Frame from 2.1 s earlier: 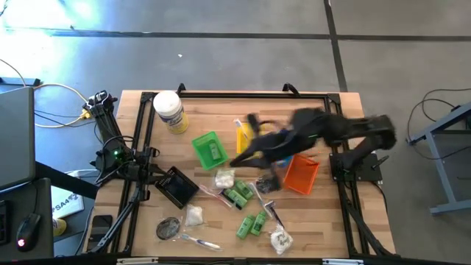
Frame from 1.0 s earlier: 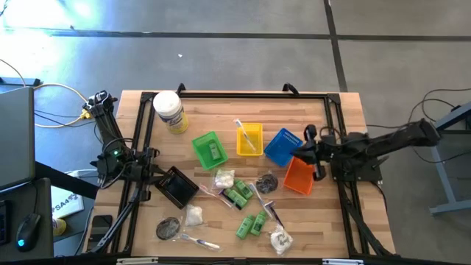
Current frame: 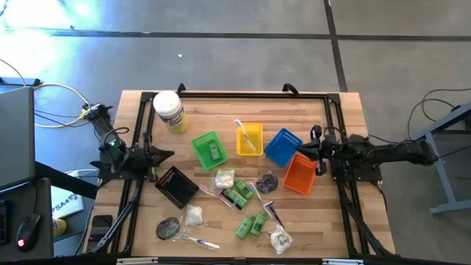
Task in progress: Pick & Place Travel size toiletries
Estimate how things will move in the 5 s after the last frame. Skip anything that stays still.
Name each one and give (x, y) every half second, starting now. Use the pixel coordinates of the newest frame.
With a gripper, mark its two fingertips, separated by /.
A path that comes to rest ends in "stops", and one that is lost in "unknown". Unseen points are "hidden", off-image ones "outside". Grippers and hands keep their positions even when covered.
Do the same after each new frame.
white cotton packet: (194, 216) (194, 216) (194, 216) (194, 216) (194, 216) hidden (194, 216) (194, 216) (195, 219) (200, 206) (206, 179)
robot's left gripper: (174, 153)/(174, 153) (182, 156)/(182, 156) (183, 157)/(183, 157) (196, 162)/(196, 162) (205, 184)/(206, 194) (206, 215)/(204, 229) (205, 220)/(203, 233) (201, 219)/(199, 230) (202, 226)/(201, 227) (213, 221)/(213, 221) (202, 185)/(202, 185)

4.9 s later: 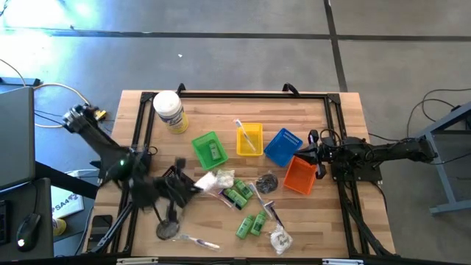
white cotton packet: (206, 182) (202, 161) (224, 146) (252, 147) (280, 148) (280, 143) (281, 140) (281, 141) (279, 146) (277, 153) (276, 154)
robot's left gripper: (203, 189)/(203, 189) (198, 162)/(198, 162) (224, 147)/(224, 147) (269, 145)/(269, 145) (283, 143)/(283, 143) (284, 140)/(284, 140) (282, 142)/(282, 145) (283, 138)/(283, 147) (281, 149)/(279, 159) (283, 142)/(282, 154) (274, 145)/(272, 153)

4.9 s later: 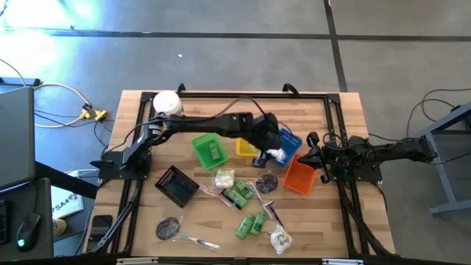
robot's left gripper: (279, 148)/(276, 158) (229, 135)/(229, 135) (191, 131)/(191, 131) (187, 144)/(187, 144) (190, 154)/(190, 154) stops
robot's right gripper: (298, 160)/(298, 160) (297, 161)/(297, 161) (296, 161)/(296, 161) (295, 156)/(295, 156) (295, 154)/(295, 154) (278, 151)/(278, 151) (258, 176)/(258, 175) (258, 188)/(256, 178) (258, 188)/(257, 178) (257, 189)/(255, 181) (256, 184)/(256, 184)

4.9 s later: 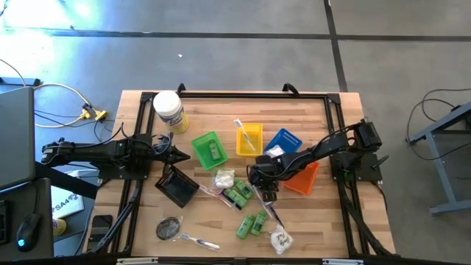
bag of dark hair ties: hidden hidden hidden (299, 163) (302, 167) (302, 171) (300, 175) stops
robot's right gripper: (256, 185)/(256, 184) (250, 180)/(250, 180) (274, 161)/(274, 161) (302, 153)/(302, 153) (304, 157)/(304, 157) (296, 166)/(296, 166) (294, 173)/(294, 173) (294, 176)/(294, 174) (285, 181)/(284, 174) (281, 172)/(278, 167) (284, 167)/(284, 167)

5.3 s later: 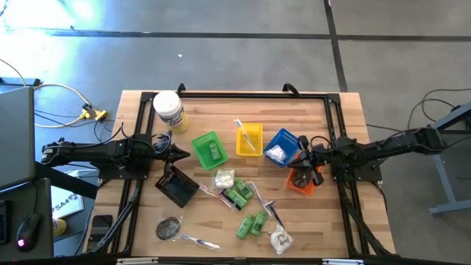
wrapped pink toothbrush: (216, 195) (216, 195) (216, 195) (216, 195) (216, 195) (216, 195) hidden hidden hidden hidden (194, 166)
black basket: (177, 187) (177, 187) (177, 187) (177, 187) (177, 187) (177, 187) (174, 189) (171, 192) (167, 196) stops
robot's left gripper: (190, 155)/(190, 155) (190, 153)/(190, 153) (190, 153)/(190, 153) (190, 151)/(190, 151) (202, 162)/(201, 169) (217, 190)/(214, 198) (217, 193)/(214, 200) (216, 194)/(214, 200) (216, 198)/(215, 200) (207, 183)/(207, 185) (191, 168)/(191, 169)

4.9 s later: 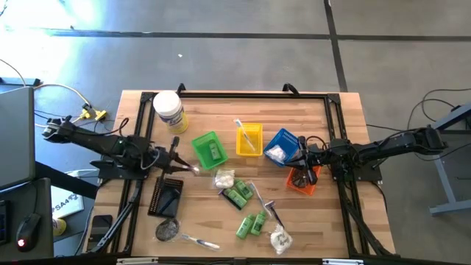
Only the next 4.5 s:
wrapped pink toothbrush: (193, 169) (200, 151) (220, 141) (236, 137) (249, 134) stops
robot's left gripper: (193, 169)/(192, 170) (200, 148)/(200, 150) (233, 115)/(232, 116) (243, 123)/(242, 124) (247, 128)/(246, 129) (249, 131)/(247, 132) (251, 126)/(245, 131) (222, 132)/(221, 136) (198, 160)/(198, 160) (197, 159)/(197, 159)

